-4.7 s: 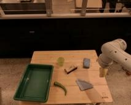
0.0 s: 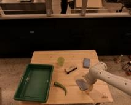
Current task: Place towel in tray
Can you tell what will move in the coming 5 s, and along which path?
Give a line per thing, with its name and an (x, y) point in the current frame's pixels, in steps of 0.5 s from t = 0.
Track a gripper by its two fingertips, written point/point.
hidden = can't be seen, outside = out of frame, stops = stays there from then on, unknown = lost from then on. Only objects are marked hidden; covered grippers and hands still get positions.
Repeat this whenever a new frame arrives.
gray folded towel: (84, 85) (84, 84) (83, 83) (82, 82) (81, 81) (81, 81) (81, 81) (81, 81) (81, 81) (80, 81) (80, 80)
robot's right gripper: (88, 90)/(82, 76) (87, 90)/(82, 77) (86, 88)/(82, 78) (84, 83)/(83, 81) (84, 83)/(82, 78) (86, 87)/(80, 74) (86, 88)/(80, 75) (86, 88)/(81, 74) (86, 87)/(82, 74) (85, 84)/(83, 78) (84, 80)/(83, 79)

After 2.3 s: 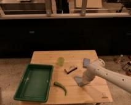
gray folded towel: (81, 81) (81, 81) (81, 81) (81, 81) (81, 81) (80, 80) (79, 80) (77, 80) (74, 79) (71, 79) (68, 78)
robot's right gripper: (86, 86)/(81, 76) (86, 88)/(80, 74) (86, 88)/(80, 75) (86, 88)/(82, 74) (85, 86)/(83, 77) (84, 81)/(84, 80) (83, 80)/(83, 79) (82, 76)/(82, 75) (79, 74)/(79, 73) (75, 72)/(75, 72) (73, 73)/(73, 72)

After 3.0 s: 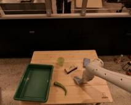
gray folded towel: (79, 80) (77, 80) (74, 79) (71, 79) (68, 78) (65, 78) (62, 78) (59, 77) (56, 77) (53, 76) (50, 76)
robot's right gripper: (83, 80)/(83, 79) (82, 76)/(82, 75) (79, 74)/(79, 73) (75, 72)/(75, 72) (73, 73)/(73, 72) (70, 72)/(70, 72) (68, 72)/(67, 71) (65, 72)/(64, 71) (61, 72)/(61, 72) (58, 72)/(57, 72) (56, 72)/(55, 71)

